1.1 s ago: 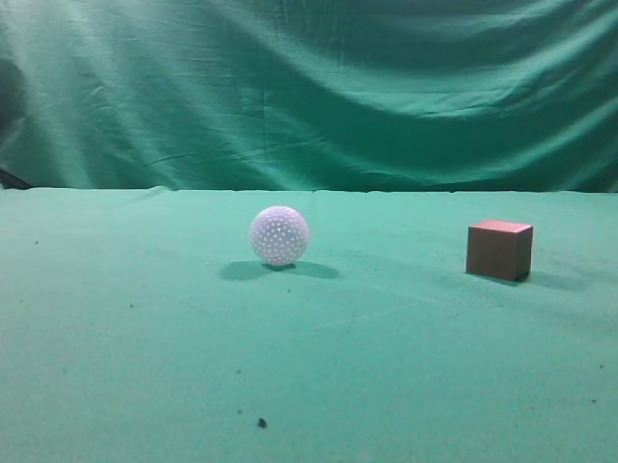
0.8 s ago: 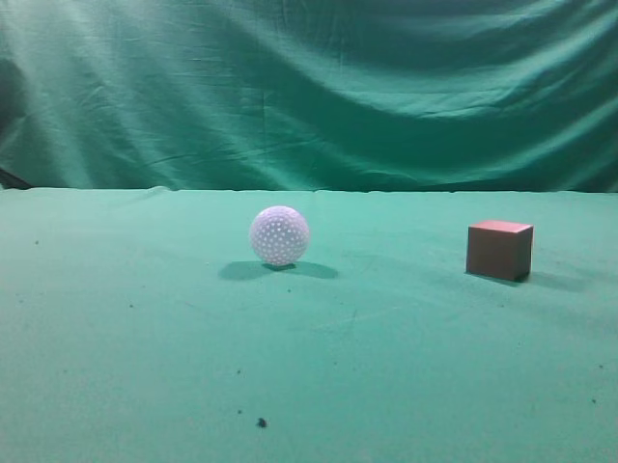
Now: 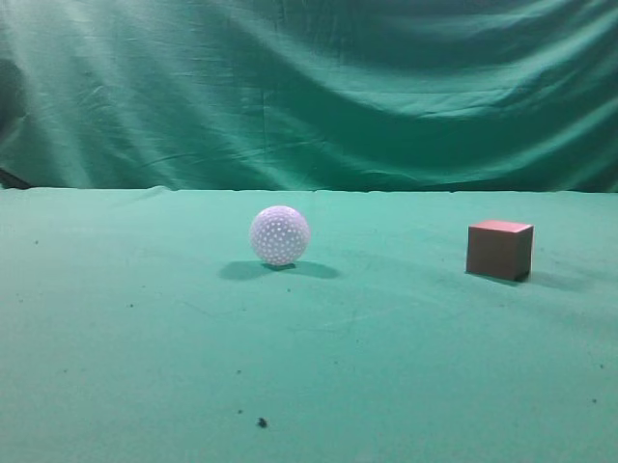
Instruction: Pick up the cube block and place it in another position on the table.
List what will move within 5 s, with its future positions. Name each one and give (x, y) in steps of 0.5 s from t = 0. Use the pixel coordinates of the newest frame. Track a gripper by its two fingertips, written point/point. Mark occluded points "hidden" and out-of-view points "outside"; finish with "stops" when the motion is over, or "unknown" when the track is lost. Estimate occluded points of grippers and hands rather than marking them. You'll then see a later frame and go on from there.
red-brown cube: (499, 250) (499, 250) (499, 250) (499, 250) (498, 244) (497, 233) (492, 169) (486, 169) (484, 212) stops
black robot gripper: outside outside outside (539, 133)/(585, 132) (523, 160)/(567, 157) (496, 208)/(533, 201) (479, 170)/(514, 164) (472, 170)/(507, 164) outside outside outside

